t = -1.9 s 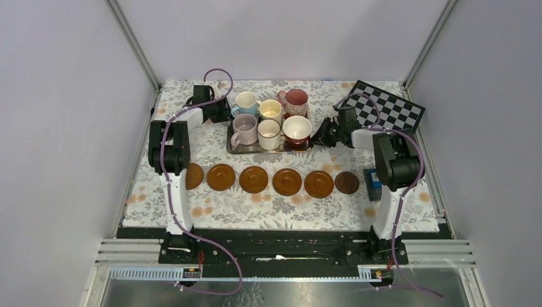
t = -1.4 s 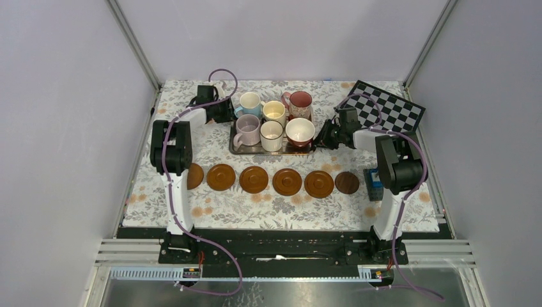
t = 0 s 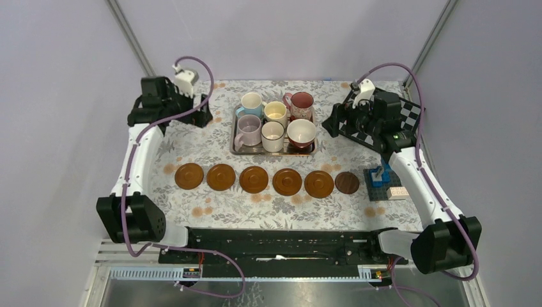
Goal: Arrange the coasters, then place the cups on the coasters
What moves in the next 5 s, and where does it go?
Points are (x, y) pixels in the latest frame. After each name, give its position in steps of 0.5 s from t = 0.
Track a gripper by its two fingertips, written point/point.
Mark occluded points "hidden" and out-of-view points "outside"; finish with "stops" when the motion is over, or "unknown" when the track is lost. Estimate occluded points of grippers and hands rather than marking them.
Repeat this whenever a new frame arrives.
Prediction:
lilac mug: (248, 131) (248, 131) (248, 131) (249, 130) (249, 130) (243, 127) (209, 127) (185, 145) (186, 163) (188, 168) (187, 169)
robot's left gripper: (191, 109)/(213, 117) (221, 136)/(238, 146) (232, 142)/(242, 148) (238, 140)/(244, 143) (241, 140)/(244, 142) (235, 140)/(238, 141) (203, 134)/(206, 134) (172, 164)/(176, 165) (178, 178)/(181, 179) (177, 182)/(180, 183) (174, 180)/(179, 183)
robot's right gripper: (323, 123)/(343, 116) (323, 150)/(341, 142) (327, 148)/(347, 142) (328, 148)/(348, 142) (328, 148)/(348, 142) (329, 148)/(348, 142) (329, 147)/(349, 142) (326, 149)/(345, 144) stops

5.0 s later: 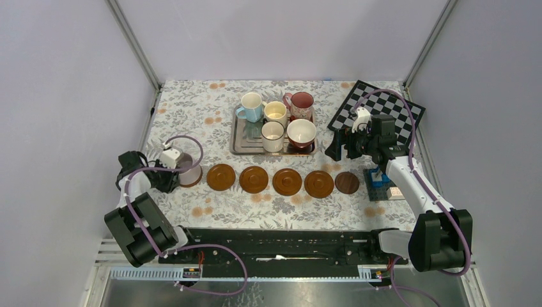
light blue mug: (250, 107) (250, 107) (250, 107) (250, 107) (250, 107) (251, 108) (249, 110) (232, 113) (218, 142) (215, 162) (217, 166)
robot's left gripper: (174, 180)/(179, 183) (165, 169)/(181, 179) (191, 128)/(207, 140) (214, 117)/(228, 127) (227, 111)/(239, 121) (240, 112)/(248, 119) (243, 115)/(245, 117) (230, 118)/(232, 120) (205, 154)/(208, 155) (208, 172)/(210, 174) (208, 174)/(211, 176)

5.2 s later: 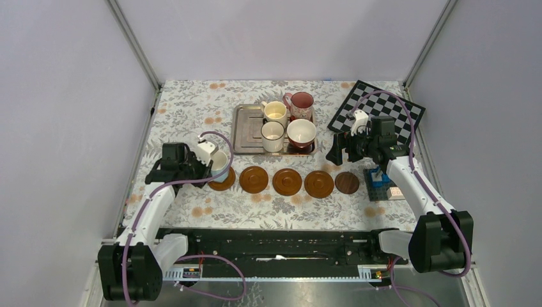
robot's left gripper: (209, 175)/(211, 177) (208, 176)/(213, 180) (202, 176)/(215, 186) (196, 165)/(212, 176) (213, 118)/(227, 133) (240, 99)/(244, 117) (257, 102)/(257, 119) (263, 101)/(261, 118) (265, 102)/(262, 118) (265, 106)/(263, 117) (262, 113)/(260, 124)

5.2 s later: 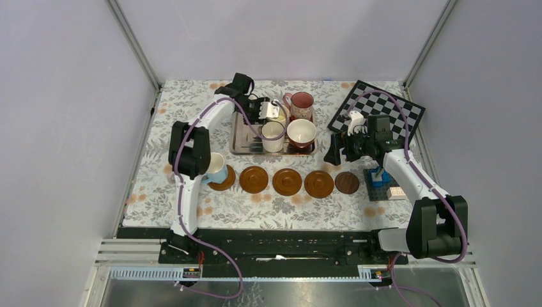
pale yellow mug: (276, 116) (277, 117) (270, 119) (262, 122) (255, 124) (247, 118) (242, 123) (252, 159) (256, 173) stops
robot's left gripper: (263, 113)/(261, 124) (263, 117)/(263, 122) (242, 123)/(242, 127) (242, 125)/(243, 132) (244, 128)/(245, 131) (232, 130)/(235, 132) (227, 123)/(231, 125) (240, 182)/(243, 184) (243, 181)/(247, 183) stops

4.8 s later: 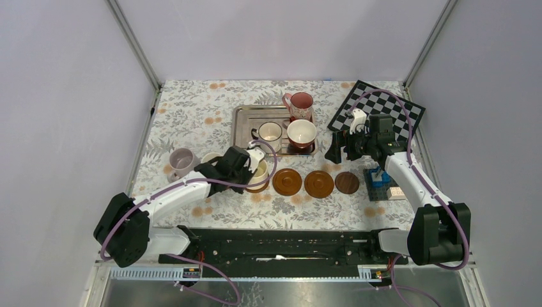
white mug with black rim: (269, 137) (269, 137) (269, 137) (269, 137) (269, 137) (270, 137) (269, 136) (268, 129) (272, 118) (291, 144) (289, 172)
robot's left gripper: (243, 182)/(246, 185) (239, 176)/(251, 187) (241, 146)/(258, 164) (238, 112)/(246, 132) (250, 125)/(251, 141) (258, 133)/(258, 140) (258, 136)/(258, 138) (254, 131)/(256, 133) (261, 121)/(262, 123) (279, 161)/(281, 163) (278, 177)/(280, 179)
robot's right gripper: (326, 156)/(344, 150) (326, 156)/(344, 150) (326, 156)/(343, 150) (325, 156)/(343, 149) (325, 157)/(342, 151) (325, 157)/(342, 152) (325, 157)/(342, 152) (325, 157)/(342, 152) (326, 155)/(344, 150) (331, 147)/(351, 145) (332, 146)/(353, 145)

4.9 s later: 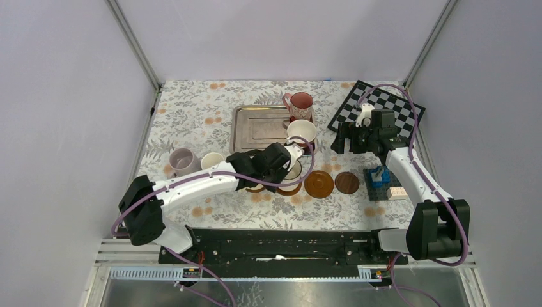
robot's left gripper: (275, 181)/(278, 183) (278, 179)/(281, 181) (277, 182)/(279, 184) (273, 179)/(285, 189) (276, 140)/(289, 159) (267, 94)/(274, 114) (277, 91)/(280, 112) (284, 94)/(285, 115) (287, 94)/(287, 112) (286, 102)/(286, 113) (286, 105)/(287, 114)

